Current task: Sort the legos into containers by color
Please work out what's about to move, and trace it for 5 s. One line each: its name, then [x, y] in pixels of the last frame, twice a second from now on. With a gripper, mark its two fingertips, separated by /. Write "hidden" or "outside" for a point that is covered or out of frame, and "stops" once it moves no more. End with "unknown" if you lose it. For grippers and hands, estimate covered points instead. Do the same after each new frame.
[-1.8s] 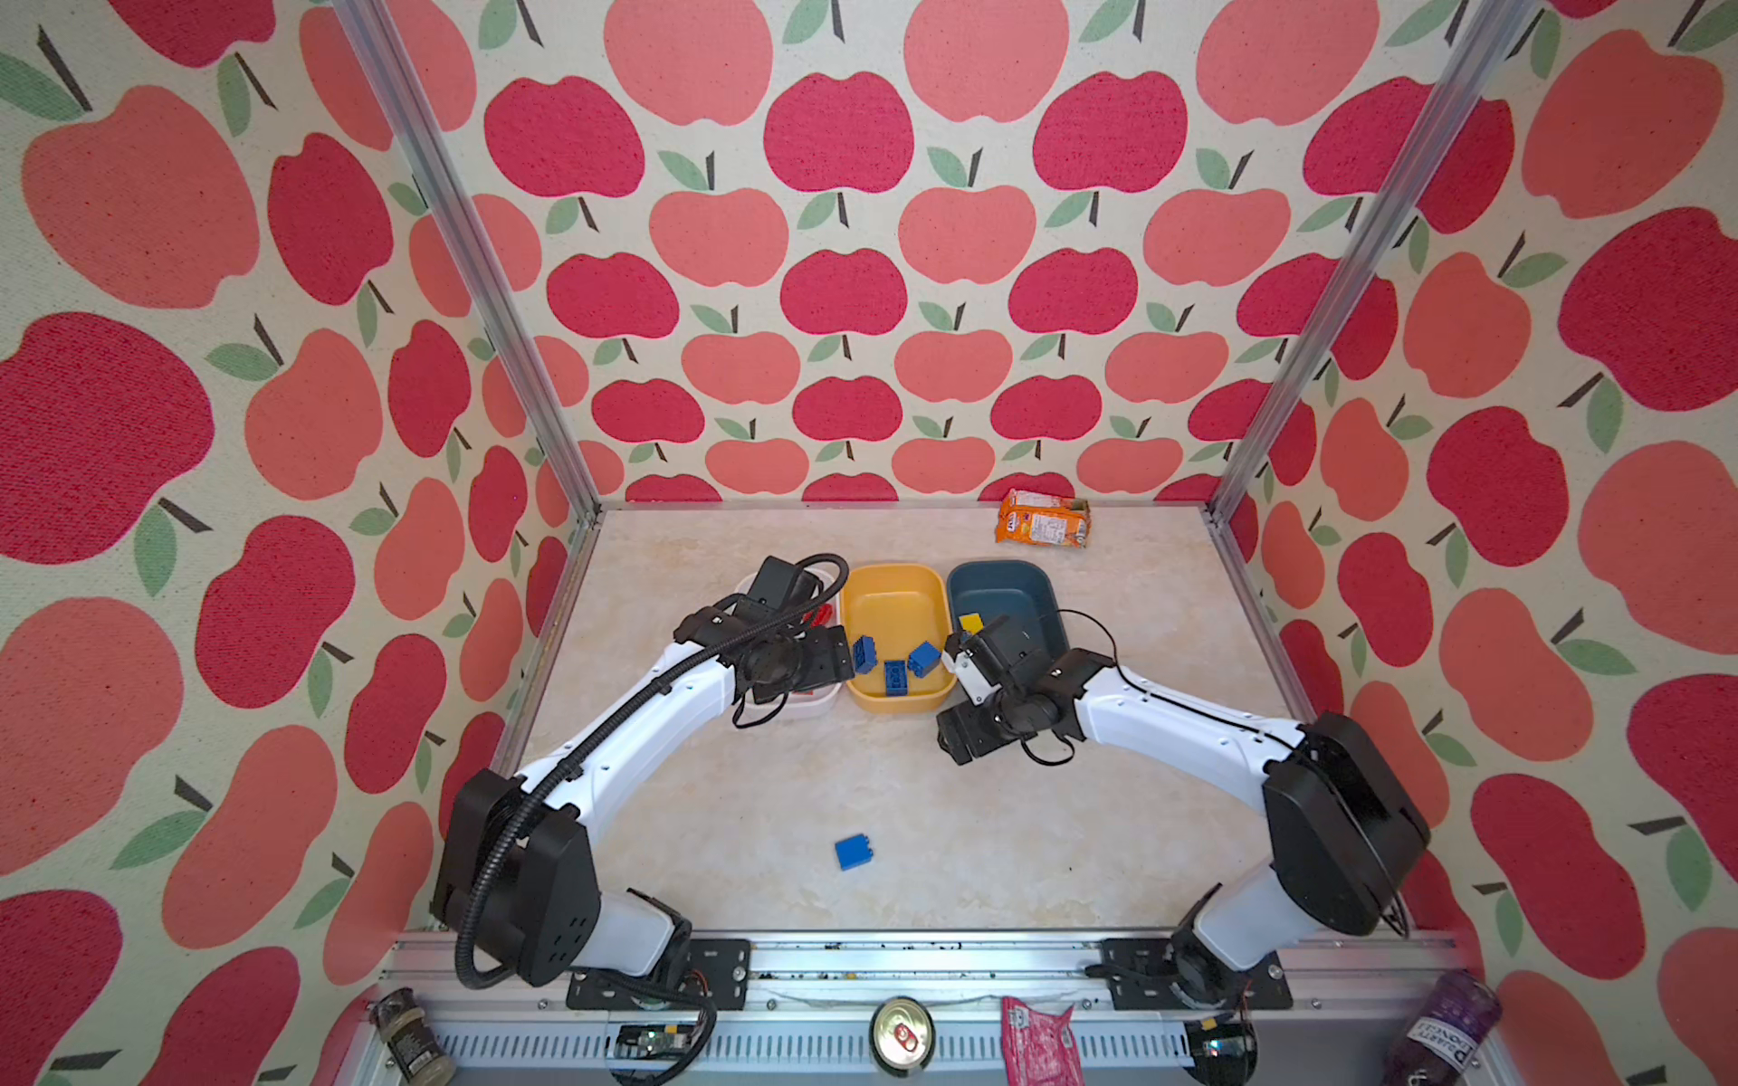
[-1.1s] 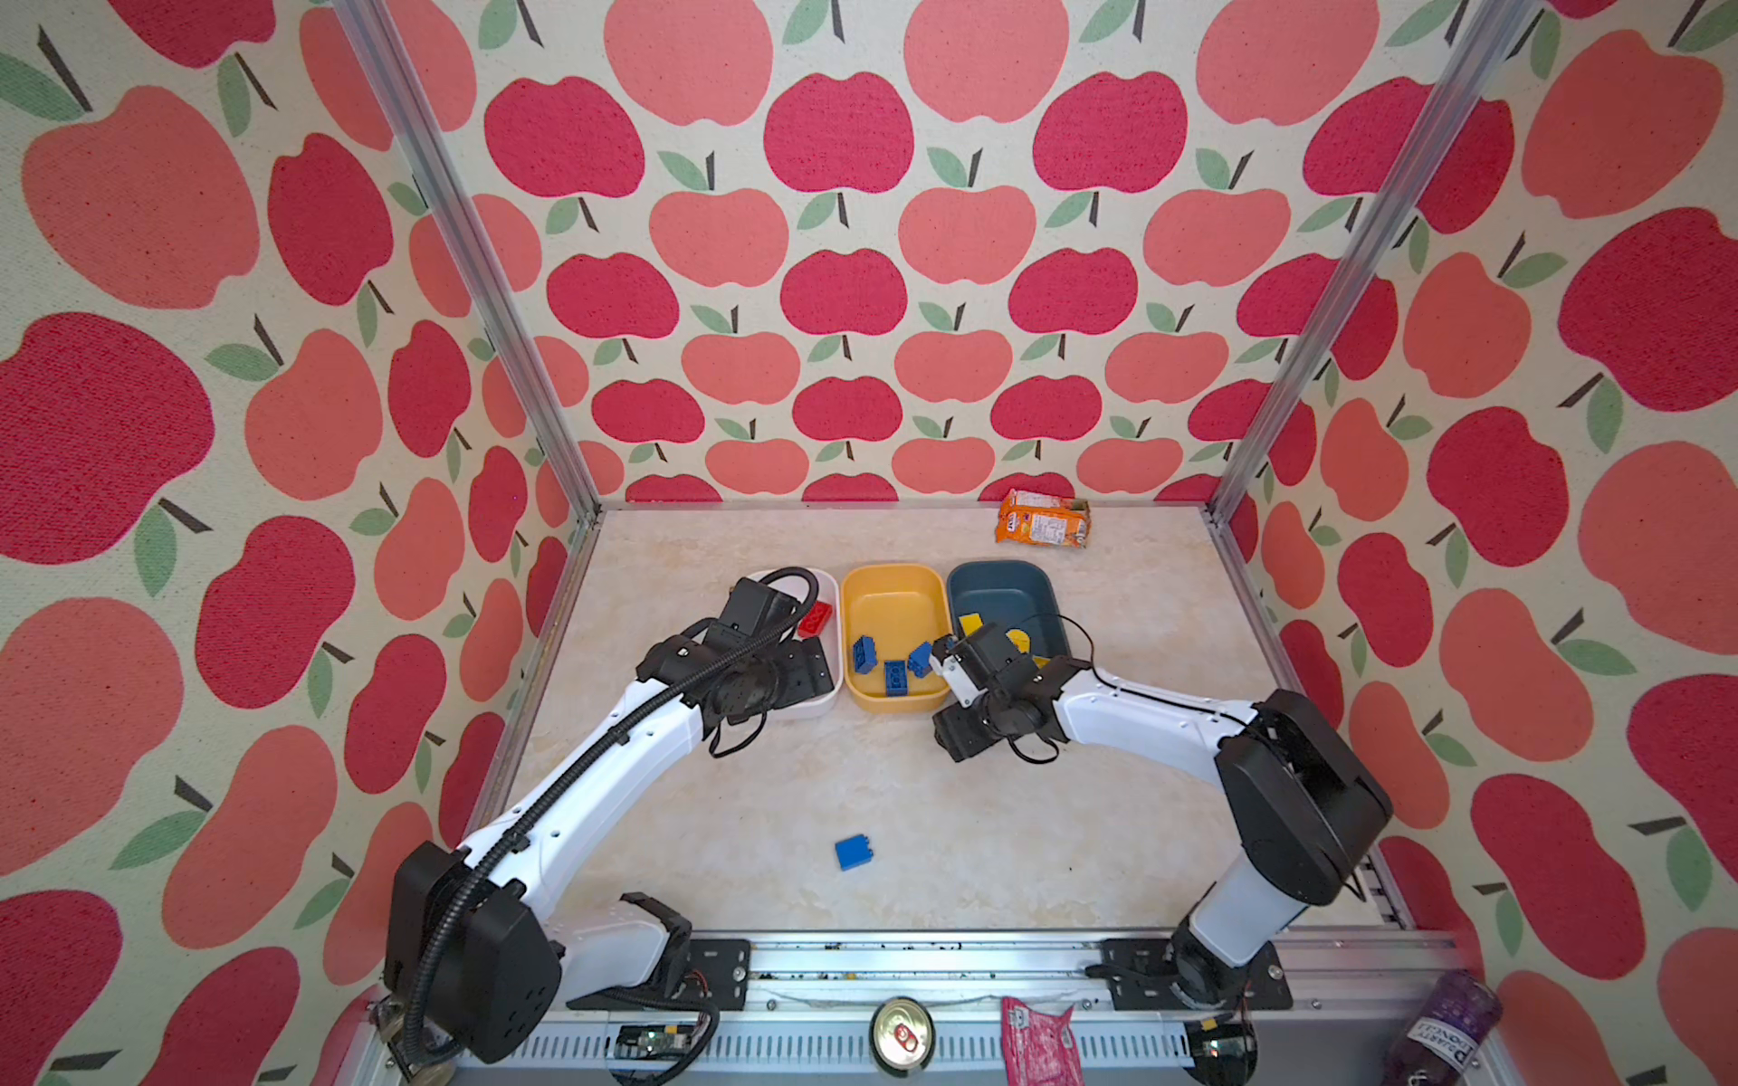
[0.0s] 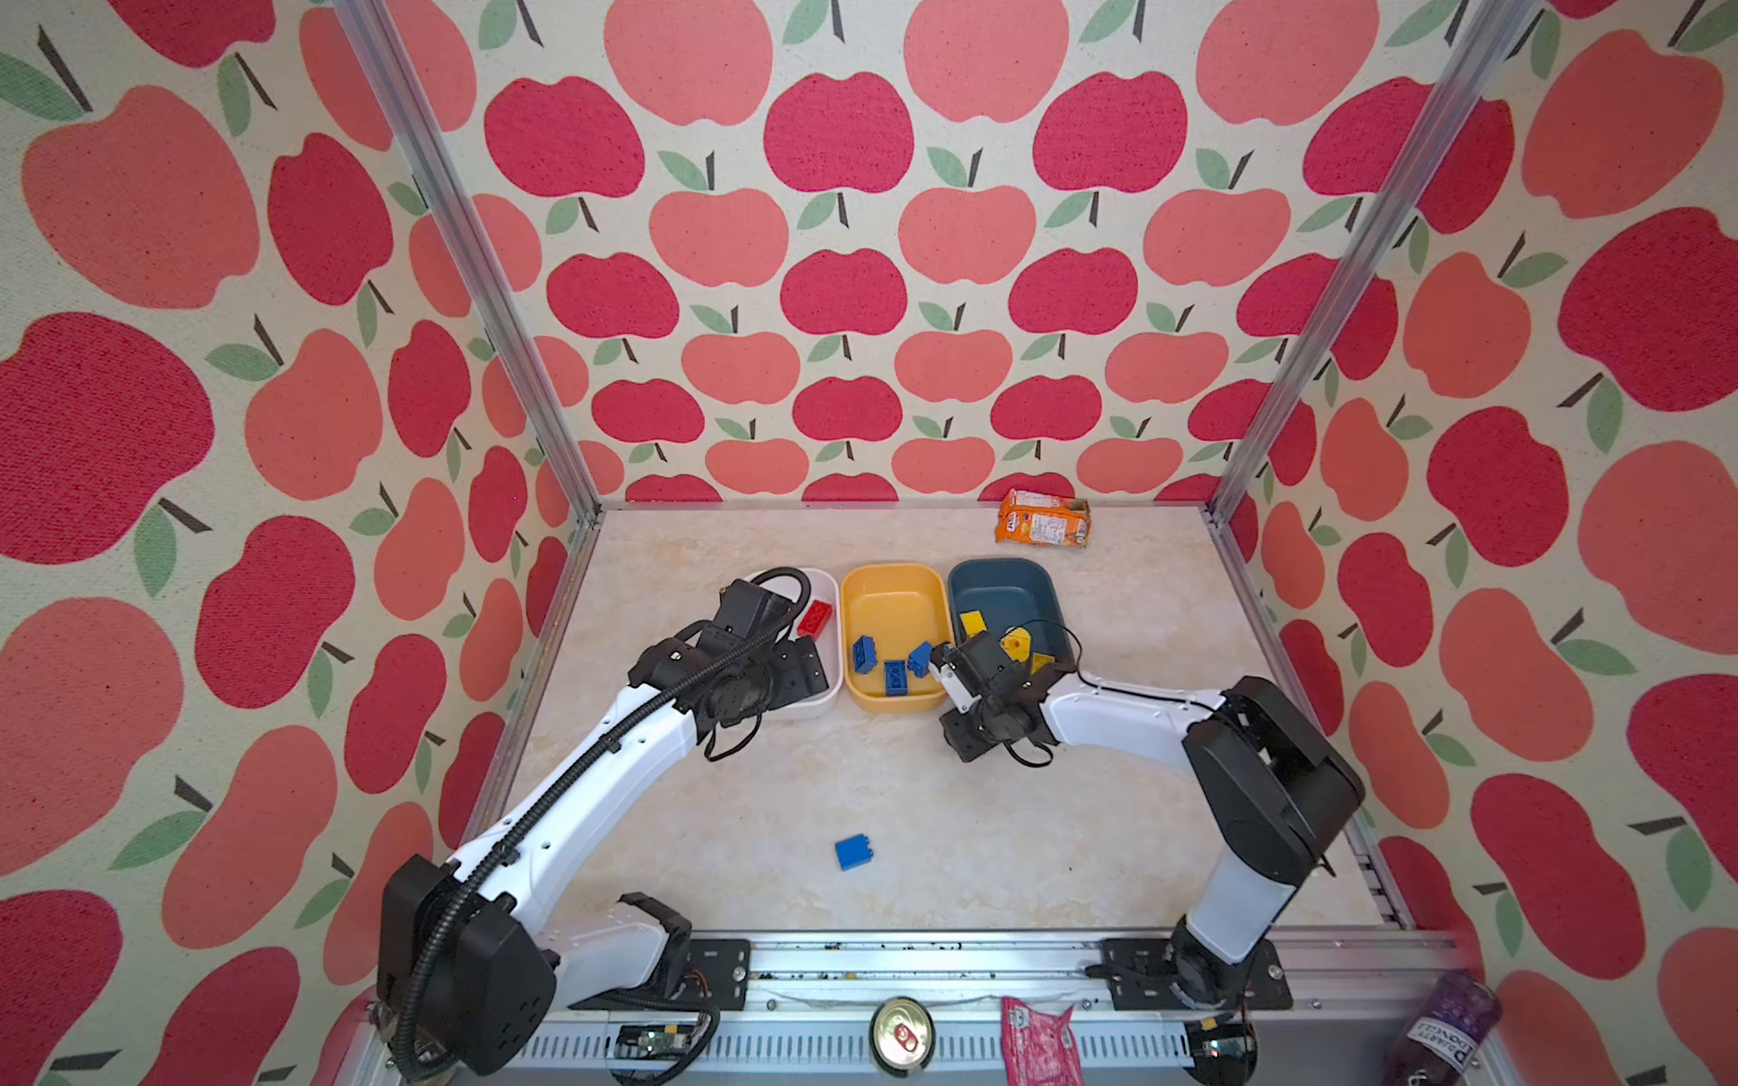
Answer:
left gripper: [823, 687]/[812, 643] [823, 687]/[812, 643] [822, 687]/[811, 644] [820, 690]/[807, 646] [799, 699]/[781, 654] [785, 708]/[765, 662] [779, 711]/[758, 668] [781, 713]/[760, 669] [797, 728]/[776, 688] [847, 770]/[812, 764] [878, 817]/[829, 832]
right gripper: [961, 757]/[945, 730] [964, 757]/[948, 730] [969, 744]/[952, 717] [964, 706]/[948, 679] [900, 688]/[884, 663] [845, 681]/[829, 657] [817, 685]/[800, 660] [819, 689]/[799, 661] [849, 692]/[830, 660] [924, 719]/[905, 687] [983, 740]/[962, 709]

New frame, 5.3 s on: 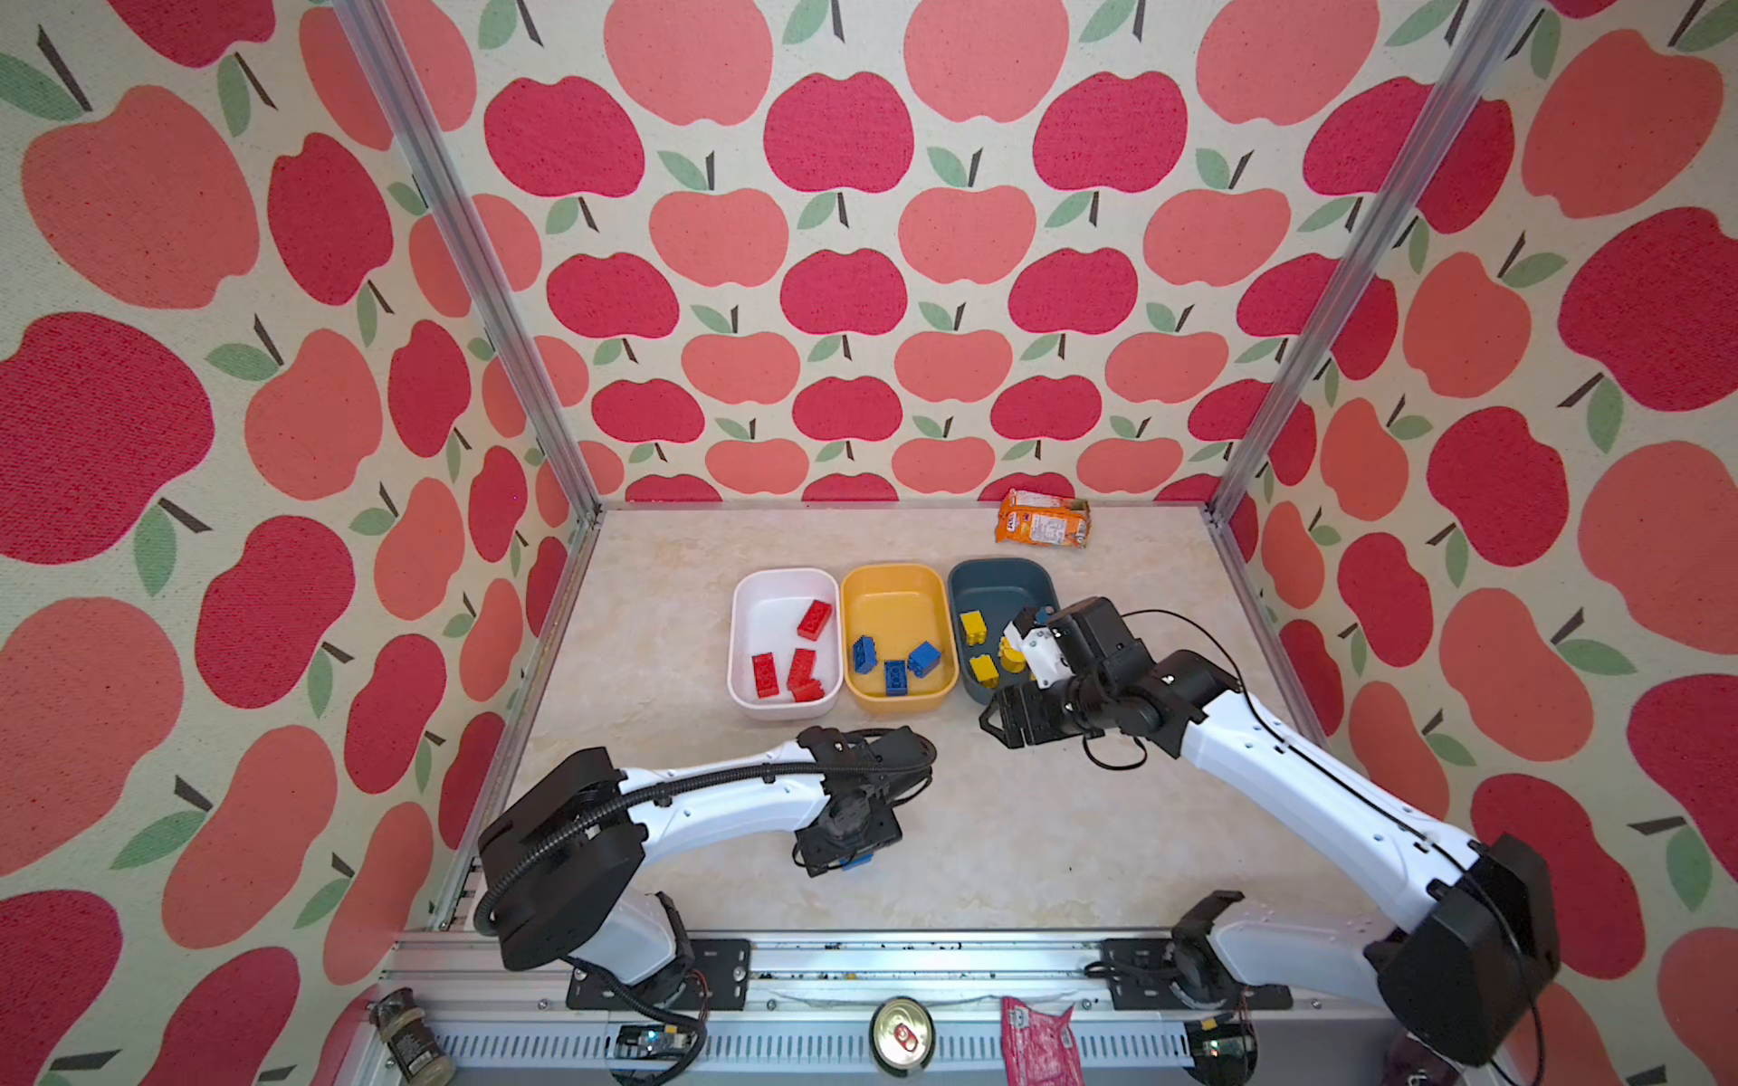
blue lego brick: [853, 850] hidden hidden hidden hidden hidden [899, 619] [901, 623] stops
left gripper: [880, 850]/[823, 866] [877, 850]/[823, 869] [869, 853]/[828, 866] [877, 819]/[836, 833] [888, 736]/[850, 749] [899, 653]/[867, 662] [911, 619]/[879, 627] [918, 612]/[883, 620] [924, 609]/[885, 617] [892, 630]/[869, 614] [815, 660]/[807, 618]
right gripper: [1002, 747]/[980, 717] [1010, 752]/[988, 722] [1010, 752]/[988, 722] [1014, 756]/[992, 727] [1018, 763]/[994, 736] [1022, 768]/[999, 740] [1032, 768]/[1012, 737] [1036, 764]/[1018, 733] [1033, 757]/[1016, 727] [1033, 730]/[1021, 698] [1049, 692]/[1043, 652]

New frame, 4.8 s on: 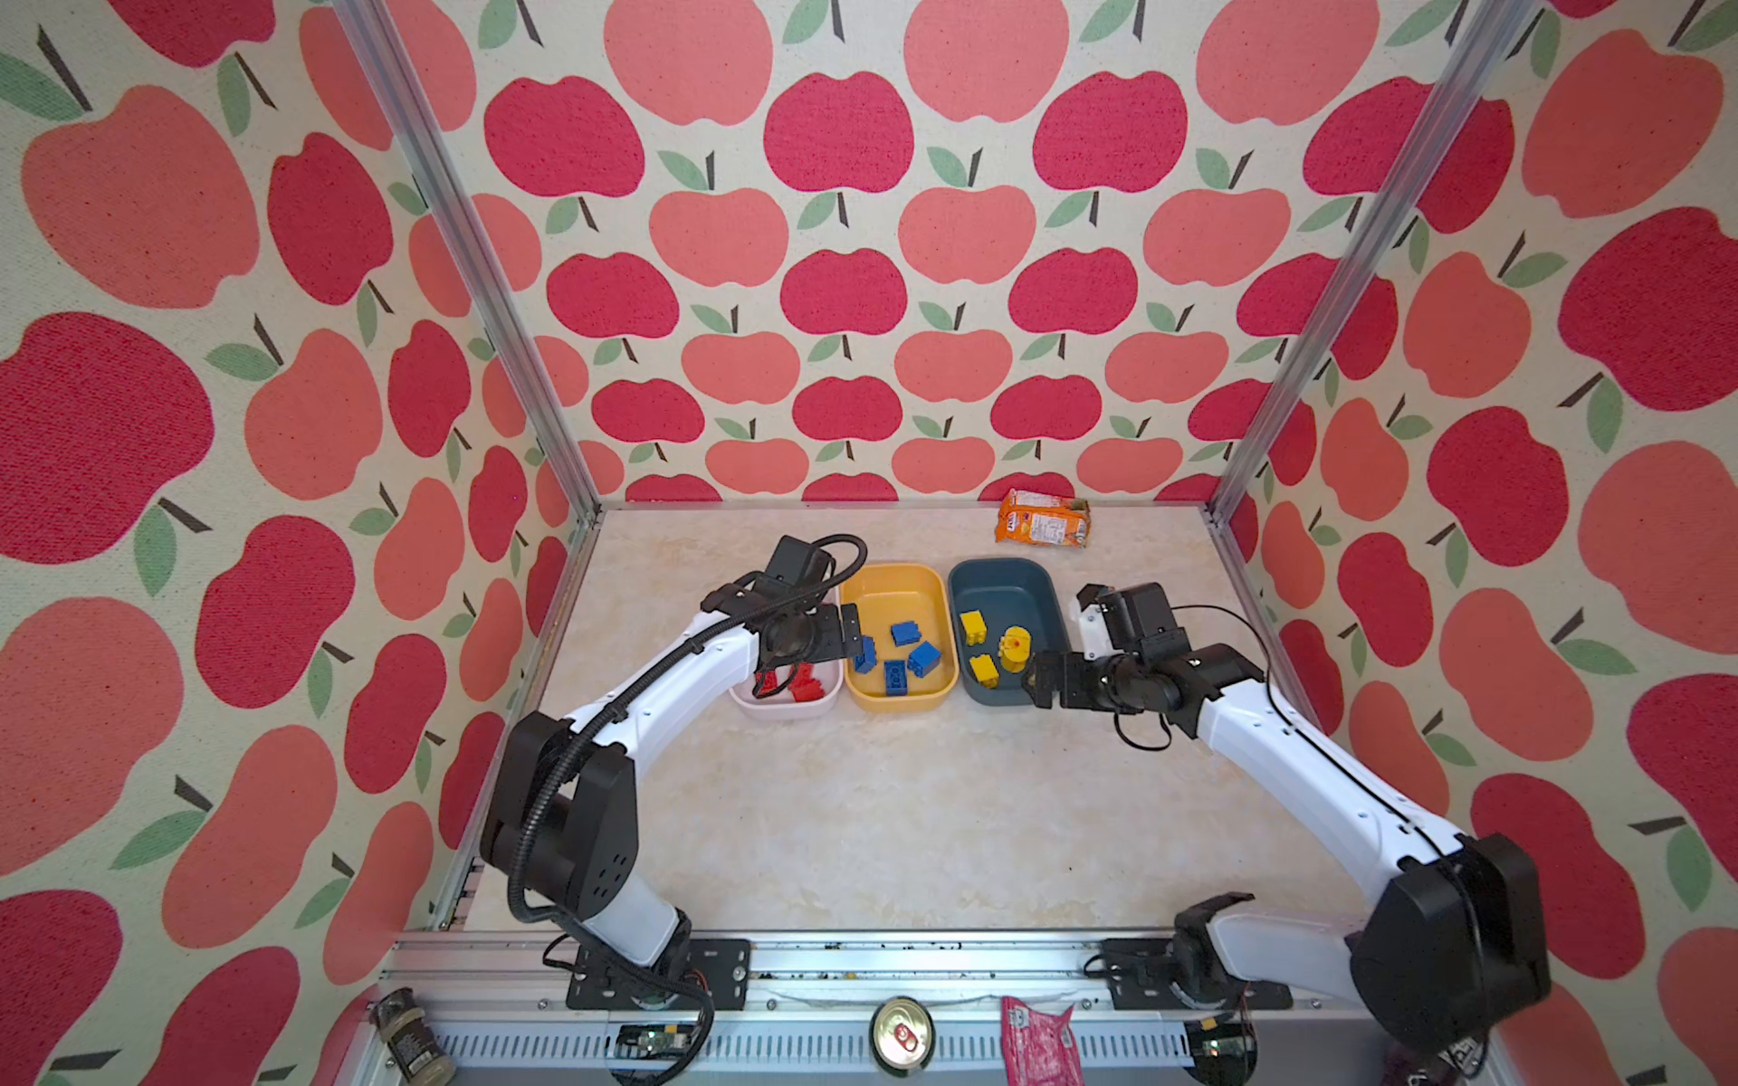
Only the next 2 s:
left gripper: [858, 652]/[853, 611] [750, 673]/[739, 630] [703, 679]/[692, 638] stops
right gripper: [1035, 706]/[1026, 671] [1070, 671]/[1067, 624] [1113, 679]/[1111, 635] [1109, 690]/[1111, 644] [1104, 694]/[1109, 648]

